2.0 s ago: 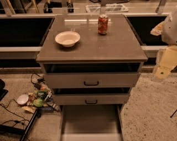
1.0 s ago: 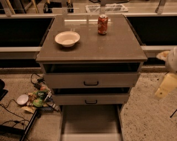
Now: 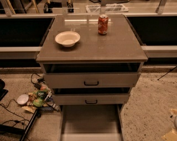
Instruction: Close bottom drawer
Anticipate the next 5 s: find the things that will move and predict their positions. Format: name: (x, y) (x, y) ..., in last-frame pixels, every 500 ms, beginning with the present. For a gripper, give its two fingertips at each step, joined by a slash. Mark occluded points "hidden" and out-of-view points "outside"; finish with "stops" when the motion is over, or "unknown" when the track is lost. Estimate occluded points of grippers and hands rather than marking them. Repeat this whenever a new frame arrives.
robot gripper with yellow fingers: (170, 110)/(162, 137) (166, 115)/(162, 129) (164, 119)/(163, 124) (154, 126)/(154, 131) outside outside outside outside outside outside outside

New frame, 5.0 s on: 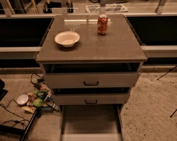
gray drawer with black handle: (91, 124) (91, 121) (91, 118) (91, 116) (91, 114) (91, 112) (91, 111) stops
robot gripper with yellow fingers: outside outside (108, 136)/(107, 139) (107, 132)/(106, 135) (106, 129)/(105, 132) (105, 125)/(104, 128) (104, 120)/(103, 123) (104, 120)/(103, 123) (103, 117)/(102, 120) (104, 114)/(103, 117) (105, 115)/(105, 118)

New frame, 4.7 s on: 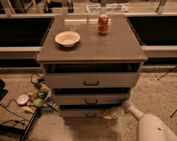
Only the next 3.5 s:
robot gripper with yellow fingers: (104, 114)/(103, 117) (106, 115)/(106, 119) (114, 115)/(114, 118) (124, 112)/(124, 114) (128, 104)/(128, 106) (127, 98)/(127, 101) (126, 99)/(126, 103) (126, 101)/(126, 104)

